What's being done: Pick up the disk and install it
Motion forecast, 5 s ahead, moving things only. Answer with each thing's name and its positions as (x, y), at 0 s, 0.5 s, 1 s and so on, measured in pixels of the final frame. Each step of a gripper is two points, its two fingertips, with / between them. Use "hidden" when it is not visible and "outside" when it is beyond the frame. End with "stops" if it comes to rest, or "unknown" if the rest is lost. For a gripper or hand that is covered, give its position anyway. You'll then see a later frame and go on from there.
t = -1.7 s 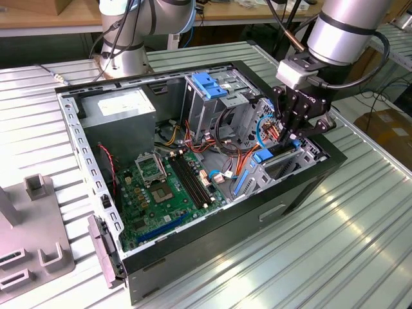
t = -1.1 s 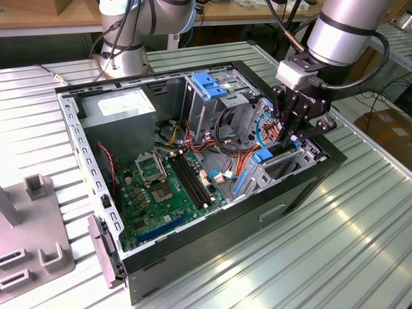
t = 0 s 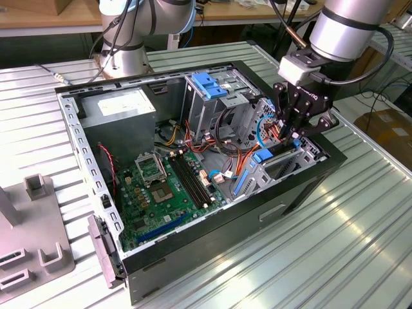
gripper: (283, 136)/(288, 141) (286, 138)/(286, 139) (286, 138)/(286, 139) (286, 138)/(286, 139) (287, 137)/(287, 137) (289, 133)/(289, 133) (292, 128)/(292, 129) (292, 126)/(293, 126) (292, 126)/(293, 126) (294, 124)/(294, 124) (294, 122)/(295, 122)

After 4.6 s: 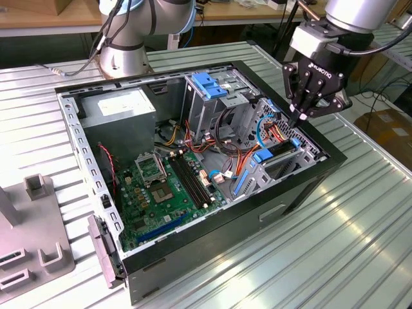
gripper: (294, 123)/(294, 124) (295, 121)/(295, 122) (294, 119)/(297, 121) (293, 116)/(299, 121) (287, 111)/(293, 116) (279, 105)/(285, 110) (278, 106)/(284, 110) (272, 109)/(281, 115) (271, 112)/(279, 118) (273, 116)/(278, 119) (274, 116)/(278, 119)

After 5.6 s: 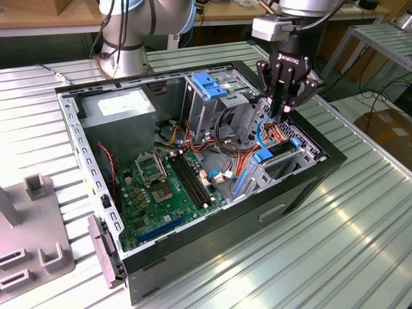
gripper: (275, 116)/(282, 120) (274, 115)/(282, 119) (276, 116)/(279, 117) (276, 117)/(278, 118) (275, 118)/(277, 119) (278, 122)/(280, 124) (279, 124)/(282, 126) (279, 124)/(282, 126) (279, 124)/(282, 126) (279, 125)/(282, 127) (281, 129)/(283, 131)

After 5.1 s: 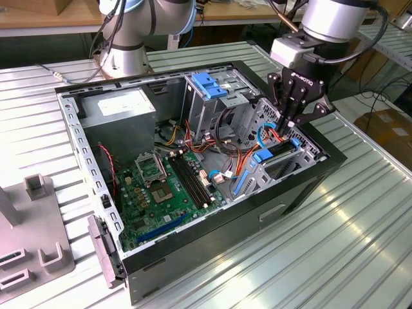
gripper: (282, 130)/(284, 132) (283, 132)/(285, 134) (283, 132)/(285, 134) (282, 132)/(284, 134) (283, 133)/(285, 134) (280, 135)/(282, 137) (280, 136)/(282, 138) (280, 138)/(282, 140) stops

